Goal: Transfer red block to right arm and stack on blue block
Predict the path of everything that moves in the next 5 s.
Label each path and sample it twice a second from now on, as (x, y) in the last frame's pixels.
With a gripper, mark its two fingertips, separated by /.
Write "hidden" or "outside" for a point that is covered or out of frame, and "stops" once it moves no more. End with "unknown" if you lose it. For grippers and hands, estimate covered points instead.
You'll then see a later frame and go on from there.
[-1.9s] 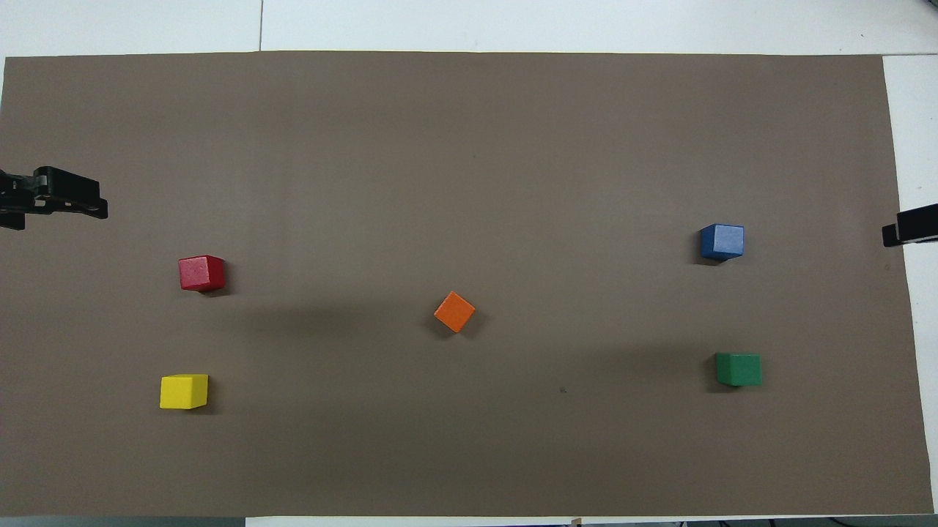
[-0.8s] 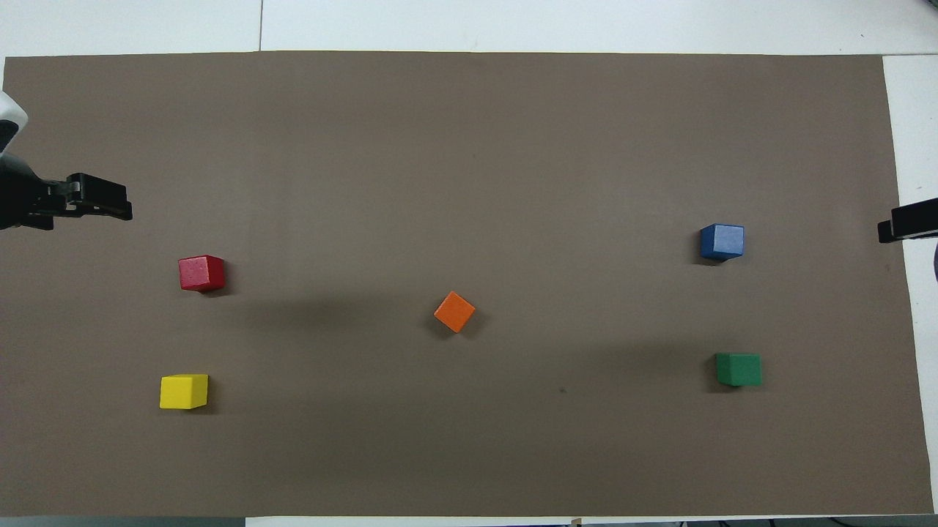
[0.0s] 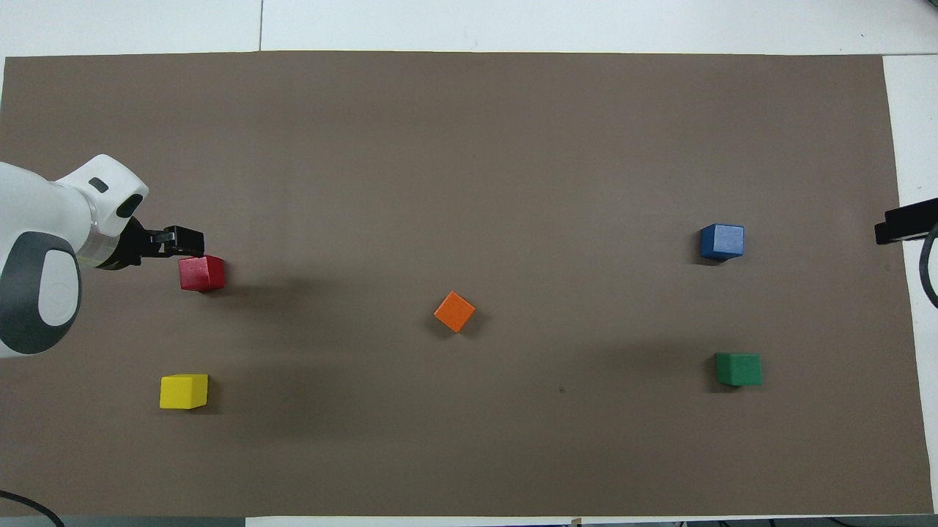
red block: (202, 274) (202, 274) (202, 274) (202, 273) (204, 259) (249, 213) (350, 196) (417, 204) (450, 214) (464, 234) (463, 252)
robot's left gripper: (194, 245)/(135, 253) (208, 255)/(152, 262) (219, 261)/(167, 268) (218, 262)/(175, 269) (210, 250)/(180, 258) (261, 179)/(243, 211) (354, 165)/(348, 210) (428, 173)/(429, 219) (453, 192)/(461, 234) (469, 210)/(476, 252) (465, 229)/(471, 271)
robot's right gripper: outside/(885, 234) outside/(876, 233) (815, 218)/(767, 218) (691, 228)/(691, 215) (628, 227)/(656, 205) (587, 225)/(632, 208) (540, 230)/(585, 218) (495, 245)/(538, 239) (477, 251)/(516, 245) (454, 252)/(489, 248) (447, 252)/(479, 249)

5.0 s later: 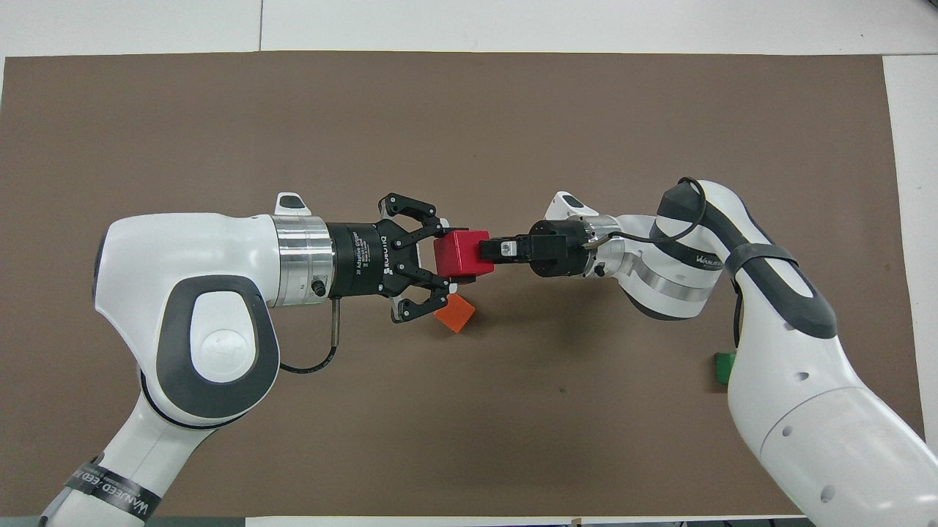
red block: (463, 253) (458, 253) (457, 253) (454, 249) (452, 236) (455, 205) (529, 153) (627, 159) (718, 186) (728, 202) (738, 217)
robot's left gripper: (465, 230)/(470, 271) (457, 229)/(463, 270) (456, 228)/(462, 269) (454, 225)/(461, 266) (422, 194)/(436, 266) (310, 162)/(324, 234) (244, 209)/(225, 270) (197, 246)/(134, 259) (141, 244)/(65, 239) (93, 234)/(12, 233) (82, 228)/outside
robot's right gripper: (447, 252)/(479, 249) (446, 246)/(465, 246) (445, 245)/(464, 245) (444, 242)/(462, 242) (445, 229)/(457, 228) (452, 192)/(459, 184) (530, 150)/(525, 130) (642, 148)/(618, 132) (737, 171)/(703, 167) (747, 184)/(713, 183) (773, 211)/(740, 208)

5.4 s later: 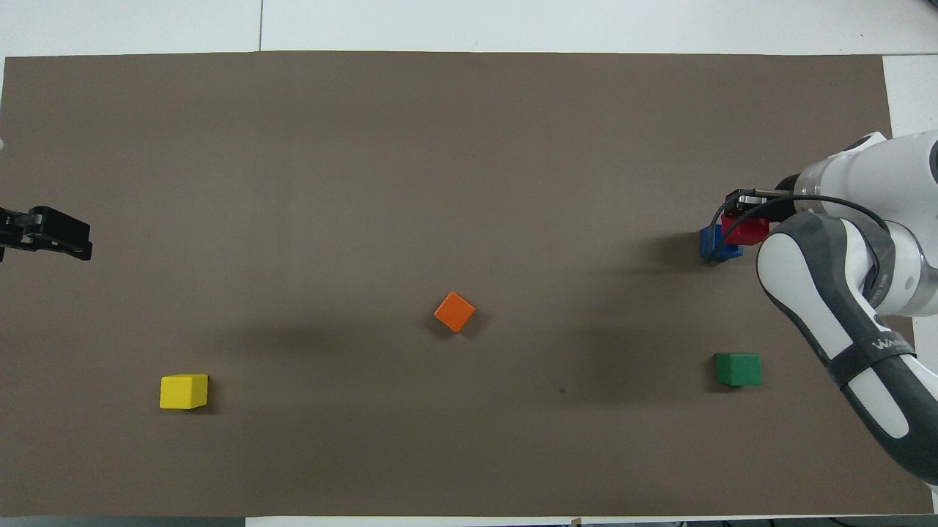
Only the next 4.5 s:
robot's left gripper: (76, 245)/outside (92, 251)/(10, 252) (93, 245)/(11, 246) (113, 236)/(36, 238) stops
robot's right gripper: (763, 214)/(731, 209) (757, 222)/(725, 217) (756, 225)/(724, 221) (757, 225)/(726, 221) (767, 226)/(720, 219) (787, 214)/(729, 207) (851, 205)/(780, 197) (898, 239)/(818, 233) (910, 242)/(831, 239) (927, 242)/(844, 240)

